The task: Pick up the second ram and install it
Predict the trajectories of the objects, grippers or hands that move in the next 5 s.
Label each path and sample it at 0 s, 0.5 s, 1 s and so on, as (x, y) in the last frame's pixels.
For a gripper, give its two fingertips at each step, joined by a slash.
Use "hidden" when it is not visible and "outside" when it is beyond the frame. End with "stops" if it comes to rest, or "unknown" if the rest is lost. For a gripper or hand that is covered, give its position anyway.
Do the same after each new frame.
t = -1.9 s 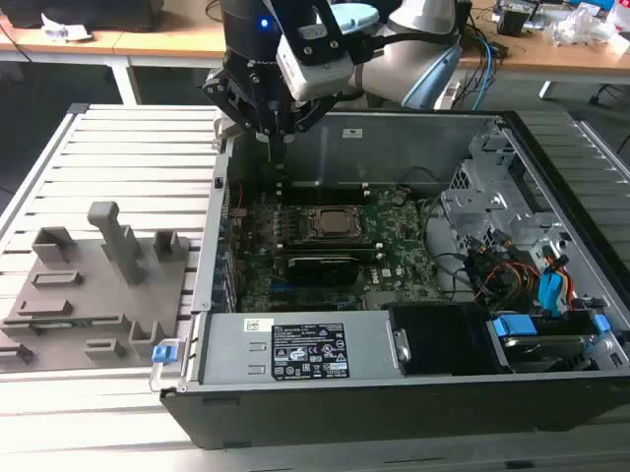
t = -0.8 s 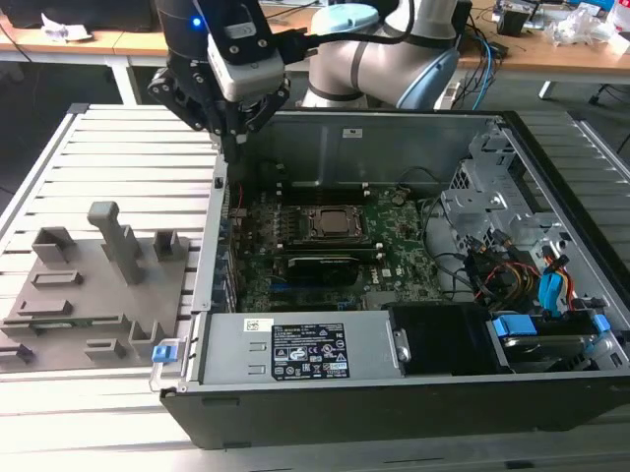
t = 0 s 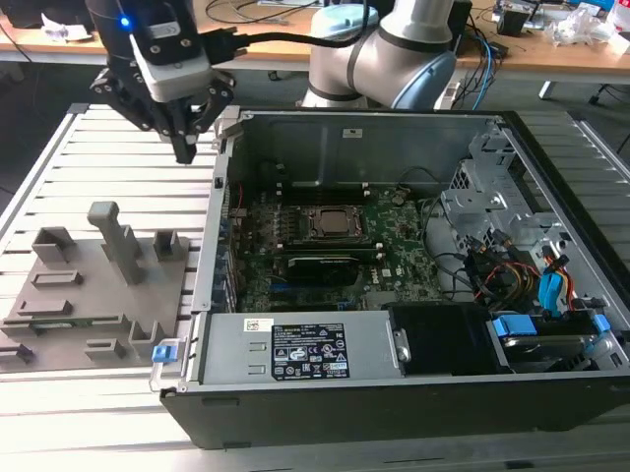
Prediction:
black two-finger robot gripper: (187, 162)/(182, 162) (170, 164)/(165, 164) (152, 166)/(147, 166) (135, 169)/(130, 169) (118, 171)/(113, 171) (99, 180)/(94, 180) (80, 191)/(75, 192) (60, 202)/(56, 203) (41, 213)/(37, 215) (33, 217)/(29, 219) (32, 217)/(28, 219)

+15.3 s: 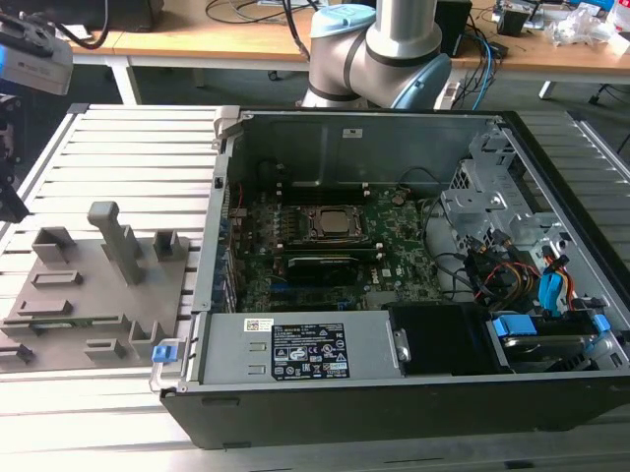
black two-finger robot gripper: (25, 215)/(22, 218) (26, 212)/(20, 220) (29, 206)/(16, 226) (31, 209)/(19, 229) (35, 213)/(22, 233) (37, 216)/(24, 236) (39, 220)/(26, 239) (41, 224)/(29, 242) (44, 227)/(31, 246) (46, 229)/(33, 248) (48, 231)/(35, 250)

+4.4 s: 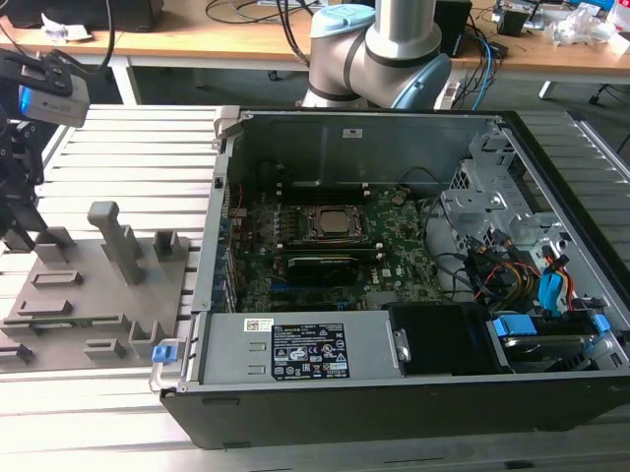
black two-finger robot gripper: (45, 228)/(33, 248) (47, 231)/(34, 250) (49, 233)/(36, 252) (51, 236)/(38, 254) (53, 238)/(40, 257) (54, 240)/(41, 259) (57, 243)/(44, 261) (59, 247)/(47, 265) (61, 249)/(49, 268) (62, 252)/(51, 270) (64, 254)/(53, 273)

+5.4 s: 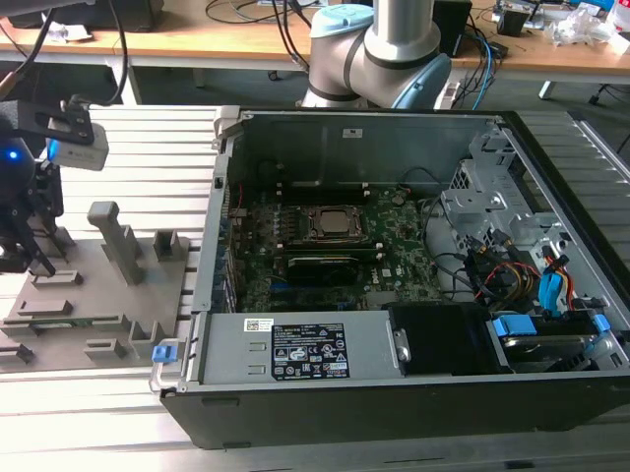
black two-finger robot gripper: (65, 256)/(54, 274) (66, 258)/(55, 276) (68, 260)/(57, 278) (69, 262)/(59, 280) (71, 264)/(61, 282) (72, 266)/(62, 285) (74, 268)/(63, 287) (75, 271)/(65, 289) (77, 273)/(67, 291) (79, 278)/(68, 295) (76, 284)/(66, 303)

